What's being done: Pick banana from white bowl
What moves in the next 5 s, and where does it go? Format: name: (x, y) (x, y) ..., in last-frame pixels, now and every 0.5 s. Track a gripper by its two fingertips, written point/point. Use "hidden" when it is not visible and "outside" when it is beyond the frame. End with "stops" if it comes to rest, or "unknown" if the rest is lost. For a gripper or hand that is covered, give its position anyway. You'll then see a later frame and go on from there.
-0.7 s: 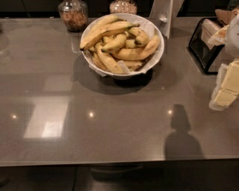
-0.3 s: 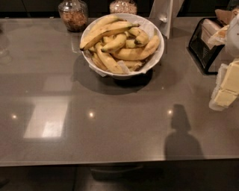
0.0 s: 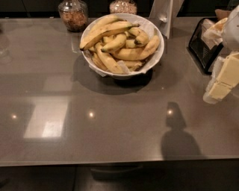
robot gripper with cream fingers: (209, 101)/(204, 35) (190, 77)/(186, 16) (178, 63)/(175, 6) (170, 54)/(167, 2) (157, 48)/(155, 0) (142, 42)/(141, 0) (127, 36)/(127, 0) (119, 32)/(121, 2) (116, 31)/(120, 5) (116, 32)/(121, 8) (117, 34)/(122, 14)

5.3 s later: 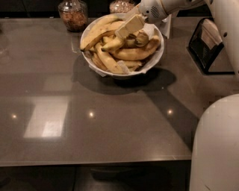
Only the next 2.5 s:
long yellow banana: (106, 32) (105, 32) (104, 33) (104, 31) (104, 27) (112, 28)
robot gripper with cream fingers: (118, 36)/(123, 19) (119, 37)/(122, 22) (118, 34)/(121, 23) (119, 32)/(121, 21) (121, 26)/(122, 15) (129, 22)/(128, 12)

